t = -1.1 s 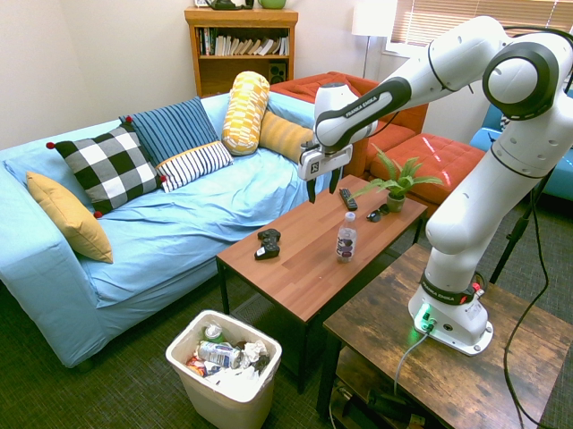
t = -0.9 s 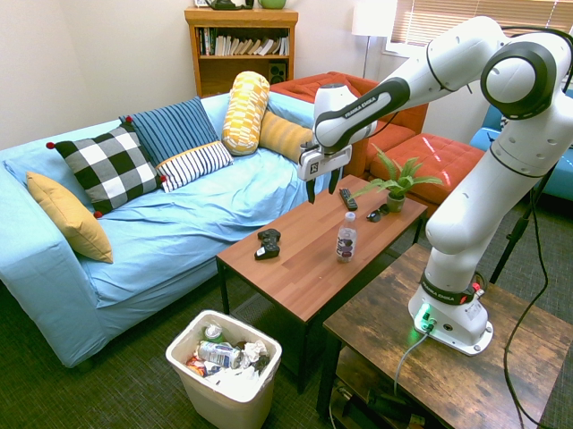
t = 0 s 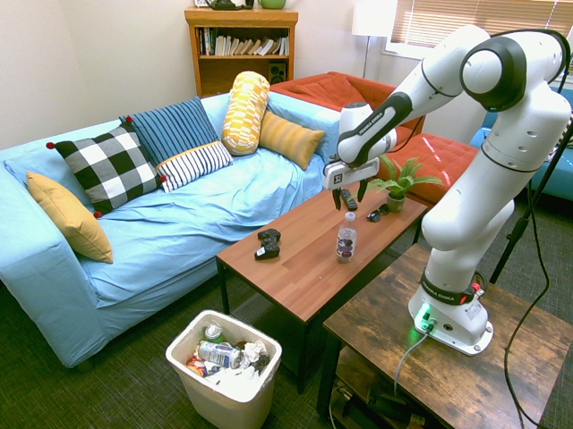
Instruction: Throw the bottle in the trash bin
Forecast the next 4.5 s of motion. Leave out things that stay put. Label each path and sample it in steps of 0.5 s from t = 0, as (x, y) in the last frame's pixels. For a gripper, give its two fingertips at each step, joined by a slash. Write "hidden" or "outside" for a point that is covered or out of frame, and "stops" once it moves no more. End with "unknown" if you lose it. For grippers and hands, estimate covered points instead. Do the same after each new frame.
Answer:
clear plastic water bottle: (346, 239) (346, 239) (346, 239) (346, 239) (343, 234) (323, 222) (281, 239) (254, 282) (239, 294) (231, 300)
robot gripper: (338, 209)/(359, 200) (342, 228)/(362, 219) (341, 227)/(361, 219) (341, 225)/(356, 218) (341, 218)/(351, 214) (324, 206)/(334, 201) (283, 223)/(294, 216) (252, 267)/(264, 258) (234, 281)/(246, 271) (225, 288)/(236, 278)

